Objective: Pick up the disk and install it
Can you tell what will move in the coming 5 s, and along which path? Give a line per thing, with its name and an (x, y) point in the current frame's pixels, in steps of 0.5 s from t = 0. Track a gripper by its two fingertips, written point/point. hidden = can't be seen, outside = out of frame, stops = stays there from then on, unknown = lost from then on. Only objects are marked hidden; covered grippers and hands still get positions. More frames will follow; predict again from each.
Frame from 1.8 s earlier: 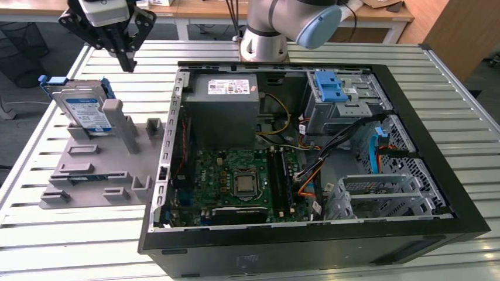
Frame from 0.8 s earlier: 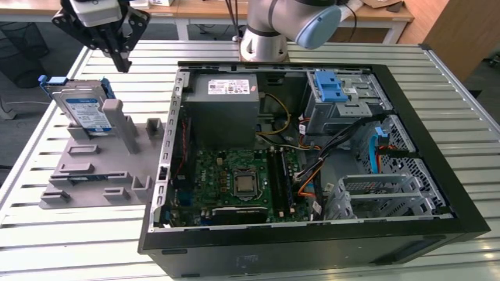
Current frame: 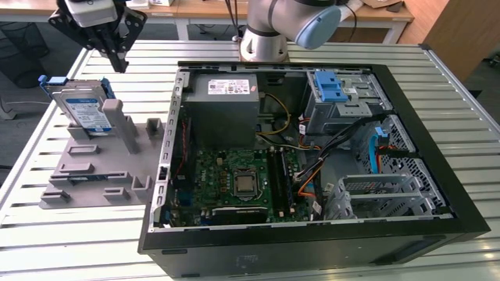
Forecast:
gripper: (123, 70)/(122, 70) (122, 70)/(122, 70) (122, 70)/(121, 70) (120, 70)/(120, 70) (119, 70)/(118, 70) (117, 70)/(117, 70) (116, 70)/(115, 70) (114, 70)/(113, 70) (113, 70)/(113, 70) (113, 70)/(113, 70) (108, 70)/(107, 70)

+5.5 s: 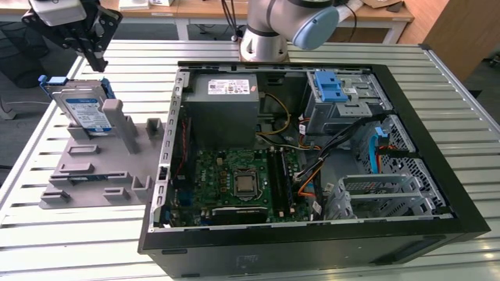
gripper: (101, 69)/(101, 69) (96, 69)/(96, 69) (93, 69)/(93, 69) (93, 69)/(92, 69) (92, 69)/(92, 69) (84, 68)/(83, 68) (73, 66)/(72, 66) (63, 65)/(63, 65) (55, 64)/(55, 64) (52, 64)/(51, 64) (51, 64)/(50, 64)

